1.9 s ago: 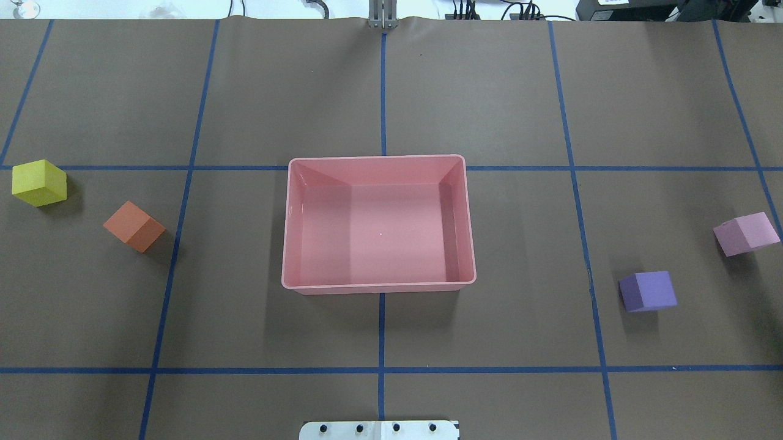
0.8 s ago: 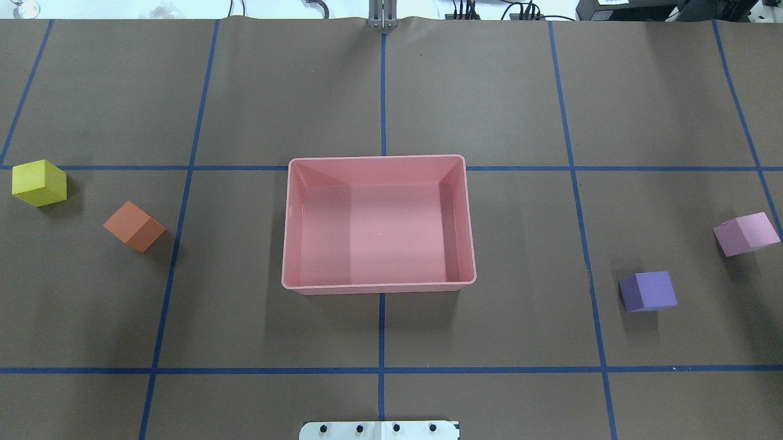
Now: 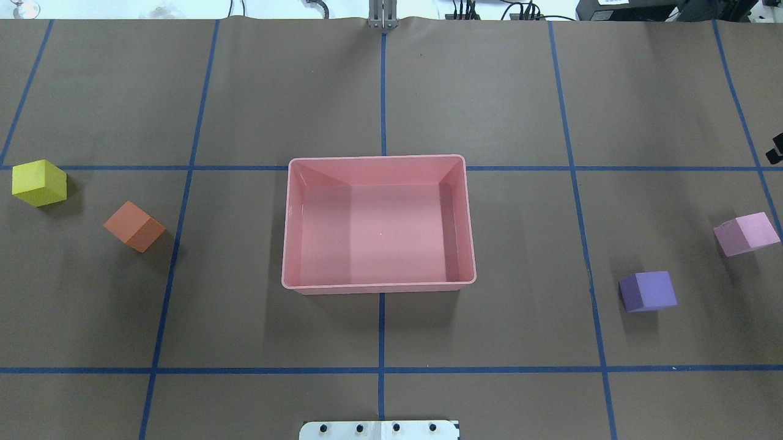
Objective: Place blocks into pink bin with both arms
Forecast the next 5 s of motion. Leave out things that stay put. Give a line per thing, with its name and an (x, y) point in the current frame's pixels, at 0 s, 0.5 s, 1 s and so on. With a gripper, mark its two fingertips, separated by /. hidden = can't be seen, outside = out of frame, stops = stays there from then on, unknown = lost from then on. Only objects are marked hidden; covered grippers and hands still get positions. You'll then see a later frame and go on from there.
yellow block: (39, 183) (39, 183) (39, 183) (39, 183) (60, 176) (130, 159) (224, 165) (339, 208) (369, 229) stops
robot's left gripper: outside outside/(32, 167) (9, 177)/(53, 170) (17, 186)/(60, 182) (40, 181)/(68, 178) (85, 149)/(113, 145) (225, 170)/(255, 163) (320, 203)/(355, 192) (245, 192)/(296, 186) (63, 135)/(109, 149) (7, 116)/(50, 132)
robot's right gripper: (772, 159)/outside (771, 159)/outside (771, 160)/outside (772, 160)/outside (772, 160)/outside (768, 161)/outside (756, 163)/outside (739, 163)/outside (684, 183)/(734, 179) (645, 220)/(693, 219) (633, 264)/(680, 262)

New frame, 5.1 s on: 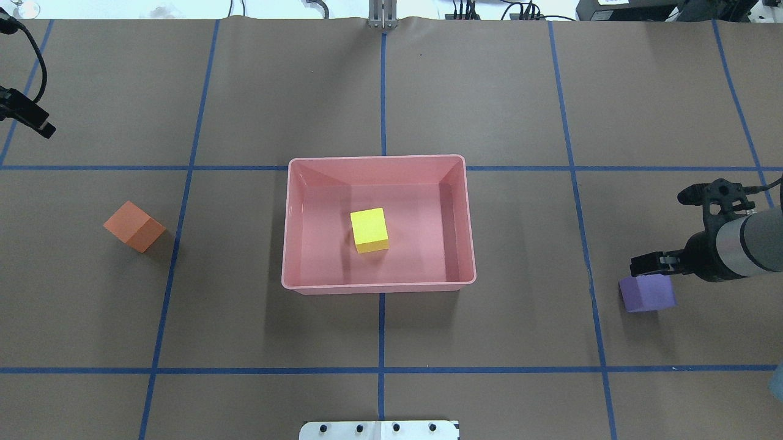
purple block: (647, 292) (647, 292) (647, 292) (587, 253) (513, 209) (440, 184) (415, 205) stops
robot's left gripper: (6, 116)/(49, 132) (5, 115)/(48, 132) (3, 119)/(46, 135) (3, 121)/(46, 137) (5, 123)/(48, 139) (19, 123)/(61, 137) (78, 151)/(119, 158) (105, 191)/(146, 205) (115, 198)/(147, 224) (110, 204)/(138, 233) (112, 212)/(141, 238)
robot's right gripper: (633, 270)/(680, 267) (631, 292)/(678, 288) (626, 299)/(671, 295) (590, 275)/(620, 272) (489, 213)/(520, 216) (415, 182)/(447, 191) (407, 179)/(456, 192) (478, 148)/(530, 150) (522, 137)/(573, 134) (530, 142)/(581, 138) (531, 143)/(582, 140)

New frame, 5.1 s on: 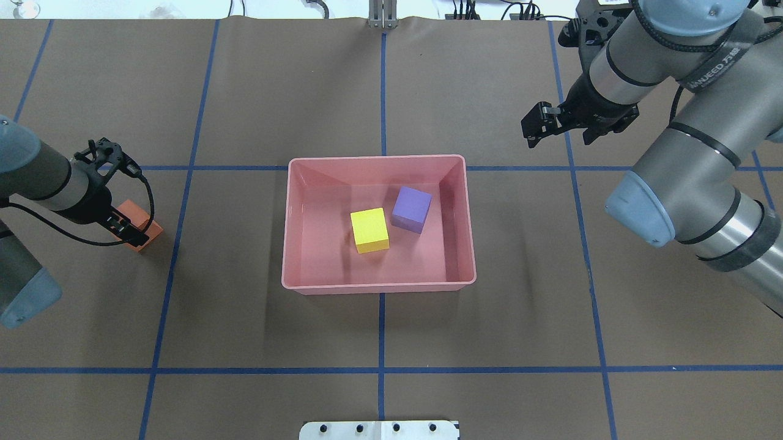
orange block: (133, 226) (148, 227) (197, 211) (263, 185) (324, 217) (344, 245) stops
light pink block: hidden hidden hidden (746, 235) (746, 235) (746, 235) (746, 235) (746, 235) (746, 235) (745, 235) (720, 219)
robot's left gripper: (116, 215)/(144, 239) (137, 229)/(156, 243) (162, 205)/(186, 211) (247, 183)/(276, 177) (271, 185)/(318, 175) (181, 178)/(223, 182) (88, 167)/(125, 182) (79, 169)/(116, 185) stops
robot's right gripper: (532, 143)/(582, 139) (542, 146)/(592, 140) (604, 145)/(652, 134) (682, 166)/(727, 149) (735, 203)/(777, 184) (768, 229)/outside (761, 224)/outside (746, 225)/outside (733, 230)/(774, 221) (729, 237)/(770, 227) (722, 232)/(748, 225)

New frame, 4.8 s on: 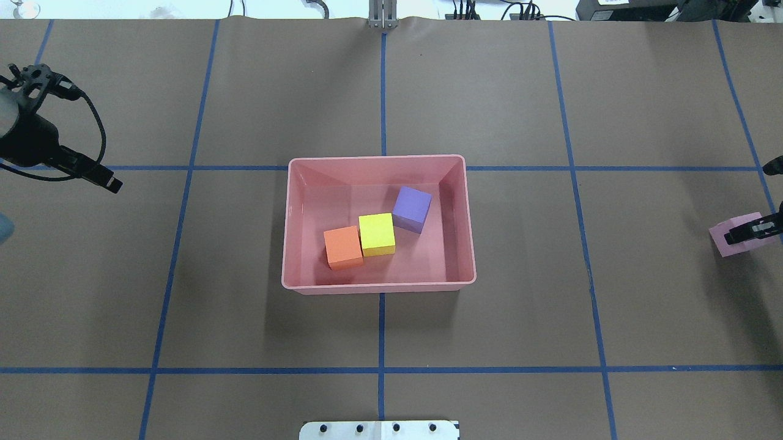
light pink block: (743, 235) (676, 188) (593, 151) (498, 160) (454, 194) (440, 204) stops
robot's left gripper: (82, 172)/(118, 187) (81, 172)/(118, 187) (79, 173)/(115, 187) (78, 173)/(115, 188) (78, 173)/(115, 188) (76, 173)/(114, 188) (27, 166)/(67, 178) outside outside outside outside
robot's right gripper: (727, 238)/(762, 229) (684, 201)/(708, 196) (582, 149)/(606, 154) (467, 147)/(496, 158) (409, 170)/(458, 187) (432, 184)/(484, 197) (509, 146)/(562, 149) (649, 116)/(702, 105) outside outside outside

